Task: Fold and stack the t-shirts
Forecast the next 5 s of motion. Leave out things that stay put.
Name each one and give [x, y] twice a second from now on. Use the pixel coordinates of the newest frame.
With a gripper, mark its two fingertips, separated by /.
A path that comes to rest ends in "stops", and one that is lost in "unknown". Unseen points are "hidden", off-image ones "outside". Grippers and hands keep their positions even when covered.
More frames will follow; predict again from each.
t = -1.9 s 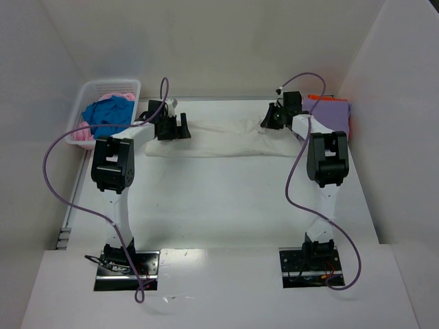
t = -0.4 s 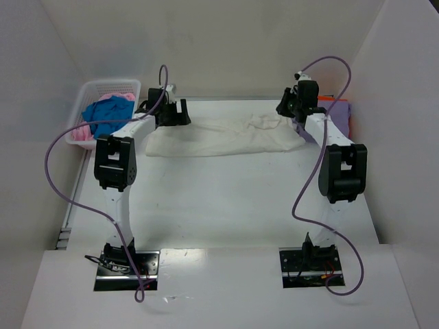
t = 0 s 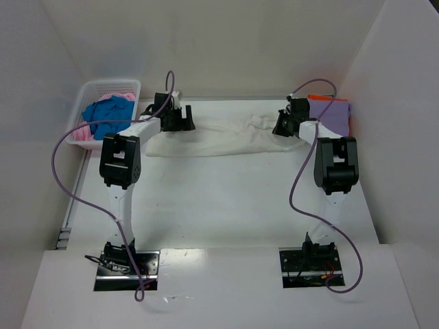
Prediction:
white t-shirt: [226, 136] [226, 136] [226, 136] [226, 136] [226, 136] [226, 138] [227, 141] [233, 160] [236, 174] [237, 183] [228, 183]
robot's left gripper: [177, 129]/[194, 128] [178, 133]/[195, 132] [177, 133]/[194, 132] [173, 133]/[191, 134] [164, 127]/[181, 135] [160, 127]/[176, 138] [169, 140]/[184, 153] [189, 180]/[205, 191] [194, 200]/[212, 208] [199, 209]/[216, 216] [200, 214]/[217, 220]
robot's right gripper: [273, 132]/[273, 132] [269, 124]/[270, 124] [261, 114]/[261, 114] [264, 95]/[268, 96] [274, 136]/[275, 136] [274, 130]/[279, 133] [278, 122]/[287, 126] [275, 135]/[285, 139] [269, 143]/[279, 147] [256, 137]/[265, 139] [226, 129]/[234, 131]

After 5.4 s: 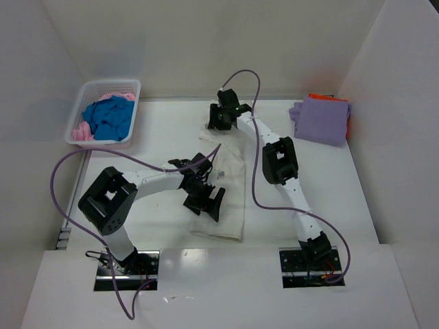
white t-shirt: [221, 183] [221, 172] [221, 172] [221, 172] [225, 175] stops
robot's left gripper: [200, 215]/[217, 221] [202, 200]/[220, 207] [213, 190]/[230, 196] [220, 204]/[236, 210] [227, 217]/[242, 223] [228, 218]/[243, 225] [219, 164]/[238, 174] [201, 194]/[220, 198] [194, 214]/[214, 214] [194, 226]/[214, 226] [193, 231]/[214, 231]
robot's right gripper: [209, 128]/[217, 129] [236, 110]/[248, 112] [236, 110]/[248, 112] [228, 113]/[239, 115] [227, 113]/[239, 115] [228, 111]/[241, 113] [249, 83]/[269, 88] [249, 170]/[267, 179] [251, 203]/[268, 212] [251, 224]/[268, 232] [247, 234]/[261, 238]

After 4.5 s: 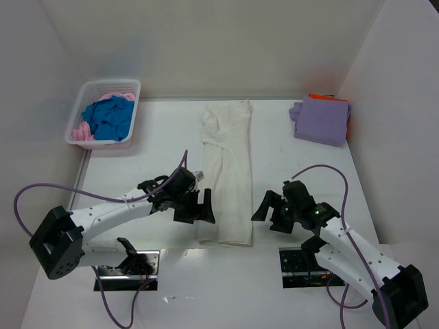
white t-shirt: [226, 174] [226, 174] [226, 174] [226, 174] [226, 174] [226, 174] [226, 174] [227, 169] [226, 152] [225, 149] [225, 147]
robot's left gripper: [194, 222]/[214, 222] [193, 230]/[214, 229] [191, 234]/[212, 233] [190, 235]/[210, 234] [193, 238]/[210, 237] [196, 240]/[207, 239] [200, 238]/[200, 238] [208, 214]/[208, 214] [201, 178]/[201, 178] [201, 165]/[201, 165] [204, 153]/[204, 153]
robot's right gripper: [252, 219]/[269, 228] [247, 232]/[264, 238] [244, 240]/[254, 243] [247, 240]/[247, 240] [249, 239]/[249, 239] [250, 240]/[250, 240] [250, 240]/[250, 240] [244, 217]/[244, 217] [246, 180]/[246, 180] [249, 162]/[249, 162] [246, 147]/[246, 147]

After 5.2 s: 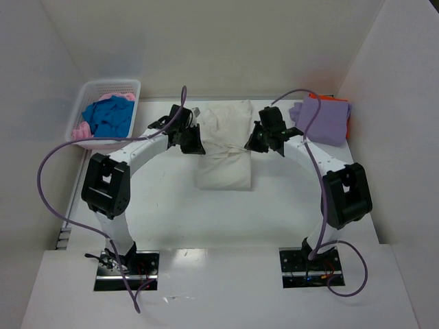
white t-shirt: [225, 146] [226, 145] [226, 140] [226, 139] [229, 137] stops
robot's left gripper: [204, 153]/[204, 153] [206, 153]/[206, 153] [201, 147]/[204, 147] [202, 143]/[210, 141] [194, 130]/[206, 126] [208, 144]/[218, 142] [215, 140]/[217, 140] [209, 137]/[212, 137] [197, 137]/[212, 135] [207, 177]/[221, 176] [210, 176]/[223, 174]
robot's right gripper: [246, 147]/[246, 147] [244, 150]/[244, 150] [249, 141]/[249, 141] [245, 136]/[248, 137] [245, 116]/[257, 122] [256, 129]/[259, 130] [251, 130]/[251, 130] [251, 135]/[251, 135] [255, 125]/[271, 131] [256, 159]/[272, 165] [251, 161]/[266, 167]

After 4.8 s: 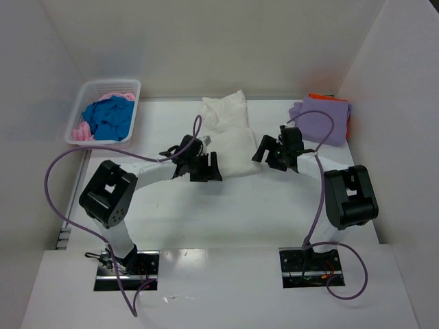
white t-shirt: [230, 136] [230, 136] [229, 136] [228, 136] [227, 136] [222, 143] [219, 149] stops
robot's left gripper: [208, 180]/[221, 179] [210, 177]/[222, 175] [210, 176]/[220, 174] [212, 174]/[215, 173] [210, 173]/[210, 173] [204, 177]/[204, 177] [199, 159]/[199, 159] [194, 143]/[194, 143] [194, 137]/[196, 136] [184, 131]/[198, 126] [187, 135]/[199, 132]
robot's right gripper: [253, 159]/[269, 165] [252, 162]/[265, 168] [250, 165]/[258, 168] [251, 167]/[253, 168] [247, 170]/[247, 170] [250, 169]/[250, 169] [249, 148]/[249, 148] [238, 126]/[238, 126] [236, 125]/[236, 125] [234, 109]/[248, 115] [237, 120]/[249, 125]

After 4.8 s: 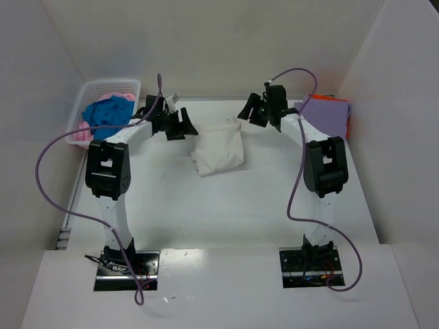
white t-shirt: [217, 148] [217, 148] [217, 148] [218, 143] [216, 137] stops
robot's left gripper: [186, 137]/[198, 133] [188, 132]/[201, 129] [195, 125]/[197, 124] [194, 123]/[194, 123] [191, 119]/[191, 119] [183, 122]/[194, 118] [180, 128]/[193, 124] [188, 143]/[202, 139] [189, 149]/[203, 145] [199, 121]/[203, 120] [206, 135]/[206, 135]
robot's right gripper: [238, 116]/[249, 121] [236, 119]/[246, 123] [237, 122]/[237, 122] [234, 110]/[234, 110] [230, 105]/[230, 105] [223, 101]/[234, 106] [230, 111]/[245, 115] [236, 128]/[248, 132] [241, 136]/[251, 138] [251, 102]/[251, 102] [234, 149]/[234, 149]

